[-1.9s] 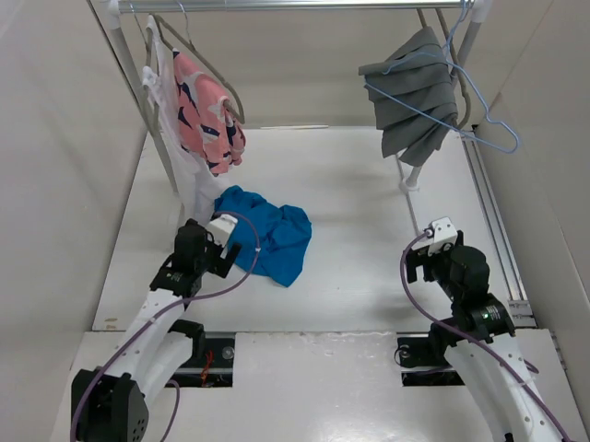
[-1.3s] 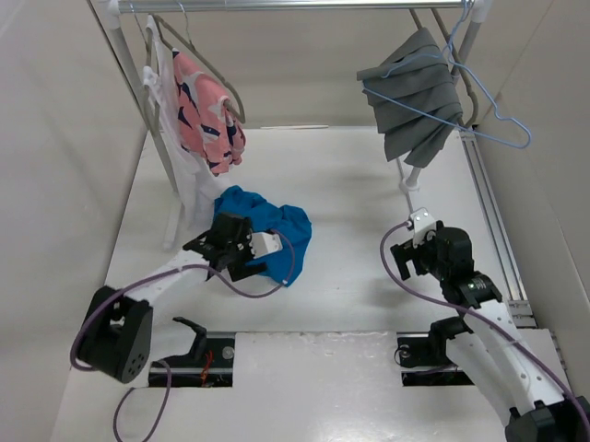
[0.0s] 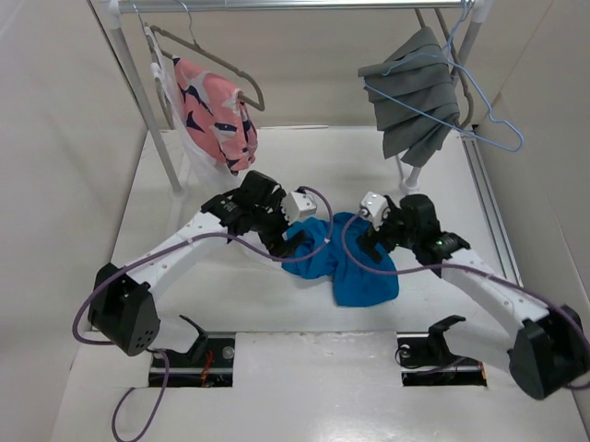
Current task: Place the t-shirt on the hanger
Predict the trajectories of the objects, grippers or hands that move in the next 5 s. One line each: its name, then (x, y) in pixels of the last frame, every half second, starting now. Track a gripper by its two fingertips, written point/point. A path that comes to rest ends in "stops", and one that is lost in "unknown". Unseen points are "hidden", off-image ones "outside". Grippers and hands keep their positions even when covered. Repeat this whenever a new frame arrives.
blue t-shirt: (345, 259) (345, 260) (341, 254) (354, 225) (347, 222) (339, 226) (339, 218) (337, 239) (340, 268) (348, 264) (345, 258)
robot's left gripper: (282, 225)/(295, 255) (279, 238)/(294, 265) (197, 210)/(222, 231) (251, 218)/(262, 251) (296, 226)/(305, 259) (314, 242)/(317, 253) (278, 174)/(279, 177) (332, 230)/(327, 251) (319, 217)/(319, 251) (296, 258)/(296, 291) (299, 271)/(299, 273)
robot's right gripper: (358, 247)/(374, 221) (332, 244)/(336, 234) (354, 221)/(354, 221) (364, 183)/(364, 183) (351, 180)/(351, 180) (342, 168)/(342, 168) (381, 182)/(381, 182) (363, 184)/(365, 181) (374, 224)/(392, 198) (352, 313)/(356, 285) (362, 287)/(362, 287)

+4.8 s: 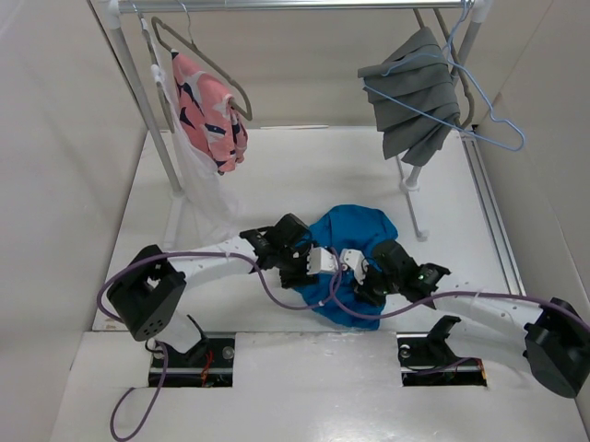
blue t-shirt: (348, 263) (340, 250) (338, 243) stops
light blue wire hanger: (446, 92) (446, 92) (446, 92) (446, 92) (446, 92) (446, 92) (446, 92) (444, 93) (437, 92) (419, 80) (415, 82)
robot's left gripper: (306, 267)/(305, 284) (259, 241)/(260, 243) (255, 246)/(257, 266) (287, 258)/(291, 281) (280, 248)/(290, 269) stops
robot's right gripper: (354, 299)/(355, 296) (384, 249)/(384, 249) (367, 257)/(384, 234) (369, 195)/(391, 160) (438, 56)/(472, 27) (444, 70)/(465, 51) (464, 74)/(496, 49) (465, 87)/(481, 75) (470, 85)/(476, 80) (450, 106)/(471, 87) (448, 134)/(472, 113)

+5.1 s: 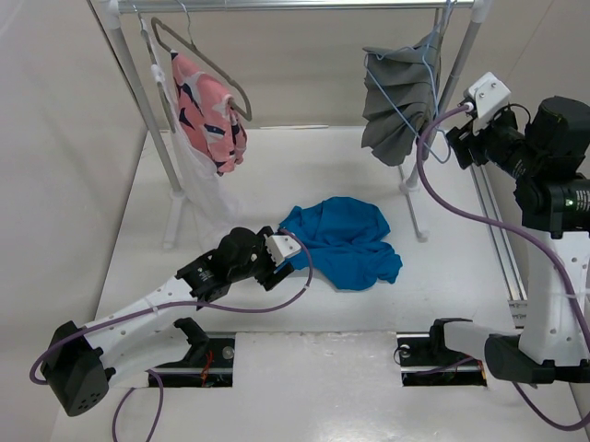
light blue wire hanger: (414, 82) (417, 82) (416, 85) (404, 82) (379, 69) (345, 154) (327, 216) (326, 223) (327, 229) (330, 226) (336, 225)
robot's left gripper: (276, 248)/(288, 270) (276, 248)/(288, 270) (276, 249)/(288, 270) (275, 248)/(287, 270) (276, 248)/(287, 270) (282, 213)/(300, 246) (287, 174)/(310, 209) (287, 184)/(299, 214) (297, 201)/(298, 205) (296, 208)/(297, 211) (300, 213)/(300, 216)
robot's right gripper: (447, 135)/(472, 114) (458, 128)/(493, 100) (447, 137)/(457, 129) (453, 130)/(454, 129) (438, 117)/(438, 117) (398, 185)/(398, 185) (384, 226)/(384, 226) (384, 232)/(384, 231) (384, 232)/(384, 232) (381, 244)/(387, 209) (326, 229)/(322, 191)

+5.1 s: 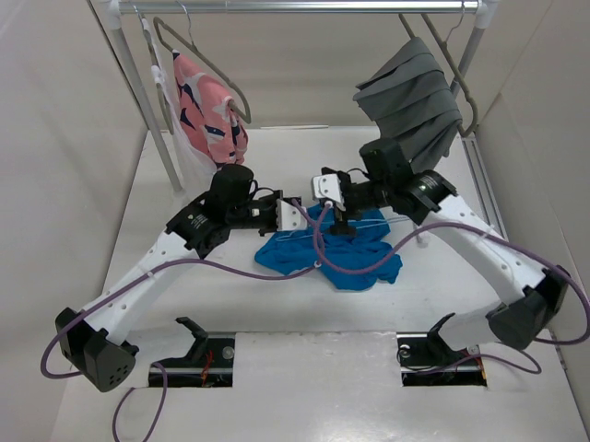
blue t-shirt: (335, 244) (335, 244) (344, 241) (353, 239) stops
light blue wire hanger: (337, 225) (333, 225) (354, 216) (380, 207) (399, 207) (405, 218) (409, 227) (403, 236) (386, 256) (377, 251) (379, 244)
robot's left gripper: (300, 213)/(300, 216) (300, 213)/(300, 216) (291, 200)/(298, 237) (300, 247)/(302, 270) (294, 246)/(300, 262) (295, 250)/(296, 252) (294, 252)/(298, 261) (297, 247)/(298, 250) (310, 238)/(311, 240) (314, 234)/(315, 237) (310, 232)/(311, 234)
robot's right gripper: (322, 230)/(317, 195) (313, 225)/(312, 220) (336, 216)/(336, 216) (373, 195)/(373, 195) (389, 195)/(389, 195) (393, 208)/(393, 208) (399, 218)/(399, 218) (393, 230)/(393, 230) (379, 249)/(379, 249) (365, 245)/(365, 245) (369, 240)/(369, 240)

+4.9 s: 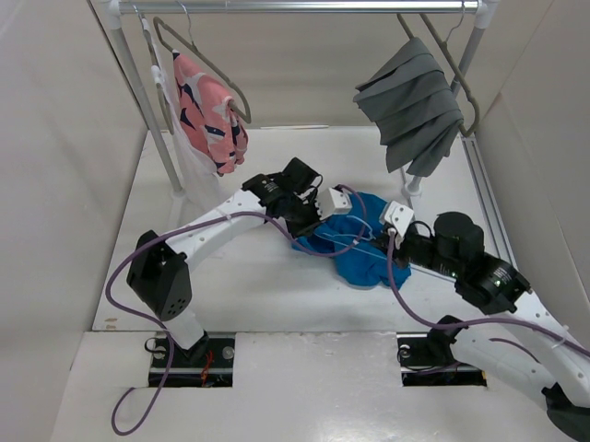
blue t-shirt: (357, 239) (359, 240) (357, 240) (353, 240) (353, 238) (354, 238) (353, 238) (351, 237) (348, 237) (342, 238) (340, 239)
light blue wire hanger: (380, 245) (369, 240) (359, 236) (352, 233) (343, 235) (339, 237) (339, 237) (338, 235) (341, 227) (350, 216) (353, 215)
robot's left gripper: (311, 232)/(311, 234) (326, 220)/(326, 222) (341, 229)/(341, 232) (343, 227)/(342, 237) (302, 217)/(301, 237) (313, 207)/(310, 231) (332, 220)/(325, 240) (335, 228)/(327, 247) (333, 233)/(332, 235) (322, 231)/(322, 234) (322, 232)/(322, 234)
robot's right gripper: (368, 240)/(368, 240) (357, 248)/(357, 248) (358, 233)/(358, 233) (355, 236)/(355, 236) (354, 239)/(354, 239) (352, 242)/(352, 242) (353, 243)/(353, 243) (351, 240)/(351, 240) (349, 230)/(352, 222) (390, 210)/(413, 187) (358, 276)/(365, 257)

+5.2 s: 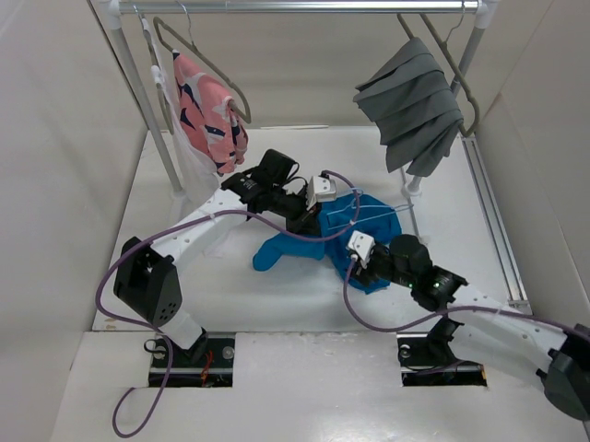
blue t-shirt: (339, 239) (337, 238) (330, 235) (320, 231) (304, 231) (302, 231) (304, 232) (306, 232) (309, 232) (314, 231) (317, 231)
light blue wire hanger: (354, 214) (350, 210) (338, 204) (327, 213) (315, 207) (314, 201) (314, 198) (313, 200) (315, 209) (316, 225) (313, 235)
robot's left gripper: (322, 231)/(322, 234) (323, 230)/(323, 232) (306, 220)/(306, 222) (282, 223)/(282, 225) (281, 224)/(282, 226) (287, 222)/(287, 224) (288, 221)/(289, 223) (288, 225)/(288, 227) (286, 230)/(286, 232) (277, 234)/(277, 237) (271, 241)/(271, 244)
robot's right gripper: (342, 269)/(351, 249) (327, 264)/(333, 246) (376, 232)/(376, 232) (414, 235)/(414, 235) (374, 235)/(388, 218) (328, 249)/(348, 236) (307, 249)/(323, 242) (302, 245)/(315, 241) (344, 243)/(344, 243) (397, 226)/(397, 226) (397, 214)/(397, 214)

